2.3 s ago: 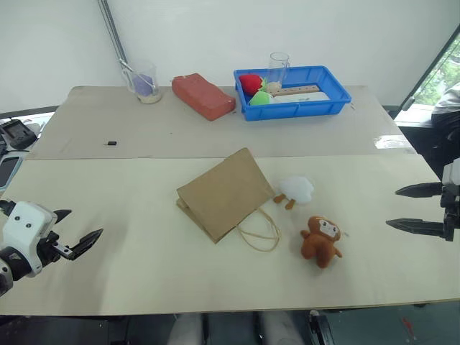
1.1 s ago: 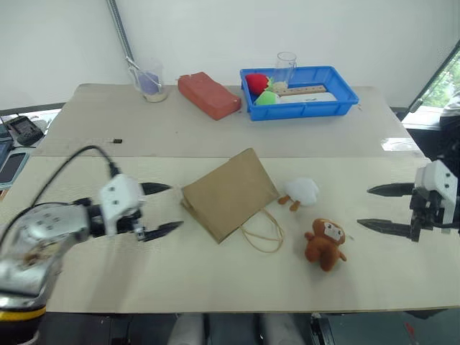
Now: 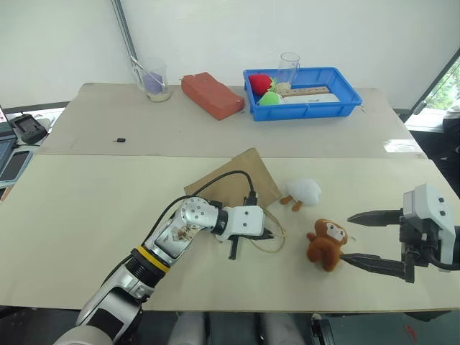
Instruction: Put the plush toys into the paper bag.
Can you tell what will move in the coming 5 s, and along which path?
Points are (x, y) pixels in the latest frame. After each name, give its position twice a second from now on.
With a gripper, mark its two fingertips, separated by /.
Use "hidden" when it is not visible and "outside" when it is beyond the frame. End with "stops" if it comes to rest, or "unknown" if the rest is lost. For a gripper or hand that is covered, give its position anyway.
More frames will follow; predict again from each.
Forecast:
brown paper bag: (233, 196) (232, 191) (231, 186) (230, 186) (229, 182) (229, 169) (230, 174) stops
white plush toy: (303, 193) (303, 193) (302, 193) (300, 192) (297, 192) (297, 191) (298, 192) (298, 192) (299, 191) (287, 197) (262, 197)
left gripper: (272, 232)/(275, 237) (271, 205)/(271, 208) (271, 178)/(271, 181) (270, 162)/(270, 165) (269, 126)/(269, 129) (274, 90)/(274, 94) (274, 136)/(274, 140) (273, 161)/(273, 164) (269, 162)/(269, 165) (266, 160)/(266, 163) (267, 156)/(267, 159)
right gripper: (347, 220)/(339, 256) (304, 215)/(299, 234) (261, 205)/(258, 209) (237, 195)/(235, 198) (230, 196)/(228, 200) (234, 196)/(230, 202) (237, 194)/(229, 207) (267, 189)/(255, 214) (294, 186)/(284, 204) (290, 191)/(284, 201) (265, 191)/(260, 198)

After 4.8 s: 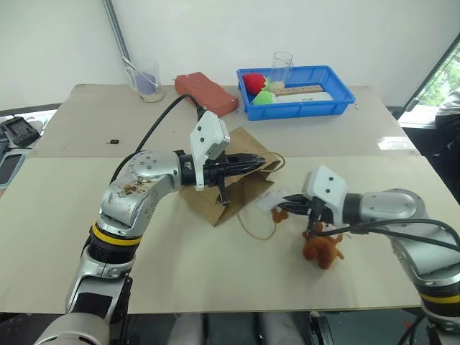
brown paper bag: (229, 178) (230, 177) (232, 177) (232, 177) (232, 178) (232, 179) (231, 180) (231, 180) (232, 180) (230, 177) (227, 168)
white plush toy: (275, 203) (241, 186) (236, 187) (236, 191) (237, 192) (237, 194) (237, 195) (236, 195) (236, 194) (234, 190) (226, 178)
brown plush monkey: (323, 242) (323, 242) (326, 243) (328, 243) (317, 231) (282, 205) (248, 180) (247, 180) (245, 176) (241, 172) (234, 160)
left gripper: (265, 160)/(265, 162) (270, 151)/(270, 154) (269, 149)/(269, 152) (268, 150)/(268, 153) (266, 151)/(266, 154) (267, 148)/(267, 151) (268, 146)/(268, 149) (267, 141)/(267, 144) (267, 139)/(267, 142) (261, 135)/(261, 138) (240, 116)/(240, 119)
right gripper: (282, 198)/(277, 206) (241, 181)/(236, 187) (267, 198)/(262, 212) (306, 222)/(301, 247) (311, 225)/(308, 243) (277, 200)/(274, 213) (244, 176)/(239, 183) (260, 172)/(241, 191) (288, 204)/(274, 225) (285, 212)/(279, 220) (294, 170)/(293, 173)

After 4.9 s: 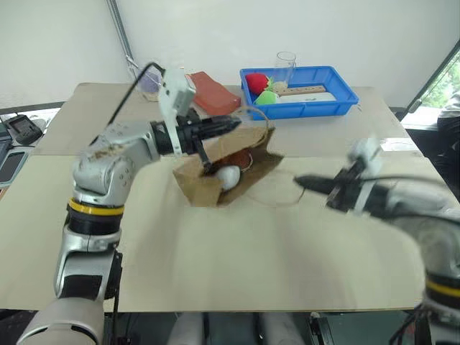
brown paper bag: (225, 167) (236, 173) (237, 173) (235, 172) (237, 173) (239, 173) (241, 175) (244, 176) (244, 177) stops
brown plush monkey: (234, 160) hidden hidden hidden hidden hidden hidden (246, 175) (246, 176) hidden hidden
left gripper: (241, 119)/(241, 122) (236, 101)/(236, 104) (211, 94)/(226, 115) (183, 124)/(198, 147) (187, 156)/(199, 178) (195, 172)/(206, 198) (203, 175)/(218, 202) (209, 179)/(224, 205) (211, 181)/(224, 208) (215, 180)/(227, 207) (218, 180)/(231, 206)
right gripper: (295, 178)/(293, 180) (292, 139)/(290, 142) (309, 123)/(289, 139) (338, 128)/(315, 152) (326, 151)/(310, 181) (312, 175)/(302, 208) (306, 184)/(297, 218) (293, 188)/(284, 222) (277, 187)/(268, 218) (252, 193)/(247, 209) (226, 198)/(225, 201)

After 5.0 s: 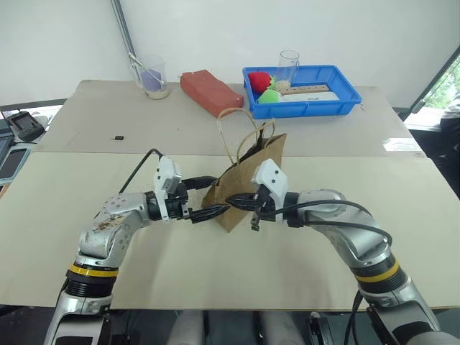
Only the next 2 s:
brown paper bag: (244, 180) (248, 181) (253, 181) (267, 211) (267, 208)
left gripper: (218, 180)/(231, 206) (225, 178)/(235, 192) (232, 177)/(235, 179) (242, 198)/(244, 202) (213, 176)/(214, 209)
right gripper: (226, 198)/(225, 201) (263, 199)/(262, 202) (308, 201)/(308, 203) (355, 208)/(354, 211) (354, 193)/(354, 195)

